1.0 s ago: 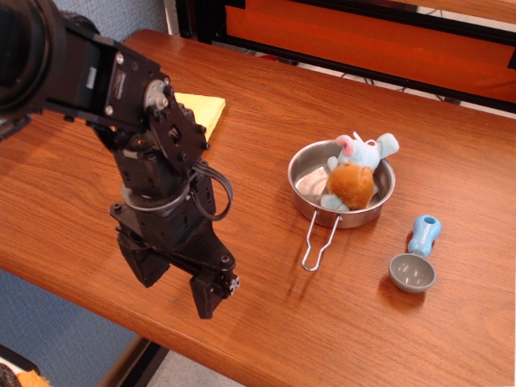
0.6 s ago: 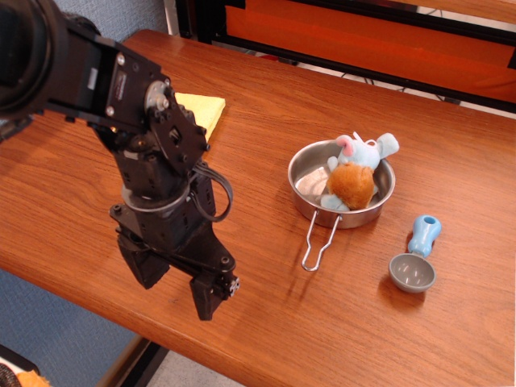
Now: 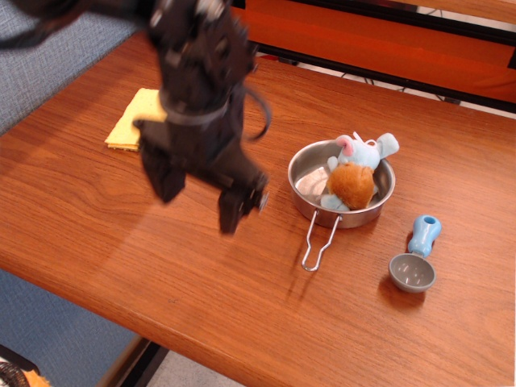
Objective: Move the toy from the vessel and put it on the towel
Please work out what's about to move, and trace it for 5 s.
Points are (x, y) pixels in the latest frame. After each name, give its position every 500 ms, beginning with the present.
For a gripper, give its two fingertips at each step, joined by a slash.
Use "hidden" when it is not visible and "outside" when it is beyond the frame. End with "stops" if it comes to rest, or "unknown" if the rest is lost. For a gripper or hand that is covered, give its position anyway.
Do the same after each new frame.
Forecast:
blue and orange plush toy: (355, 173) (355, 173) (355, 173) (355, 173) (355, 173) (355, 173) (354, 174) (350, 171) (343, 157) (316, 116) (206, 94)
black robot gripper: (168, 200)/(227, 232) (226, 156)/(282, 185) (277, 139)/(328, 167) (295, 147)/(344, 174) (313, 152)/(360, 178) (320, 160)/(368, 186) (318, 176)/(368, 199) (323, 174)/(358, 191) (320, 155)/(345, 170) (293, 115)/(320, 131) (183, 94)/(212, 108)

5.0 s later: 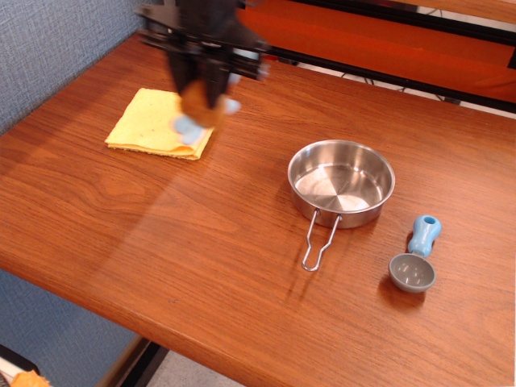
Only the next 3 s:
blue and orange plush toy: (206, 94) (157, 91) (131, 94) (140, 94) (149, 106) stops
black robot gripper: (183, 94)/(212, 108) (134, 92)/(163, 103) (109, 98)/(137, 106) (116, 98)/(147, 105) (113, 98)/(163, 106) (126, 69)/(181, 84) (190, 70)/(244, 90)

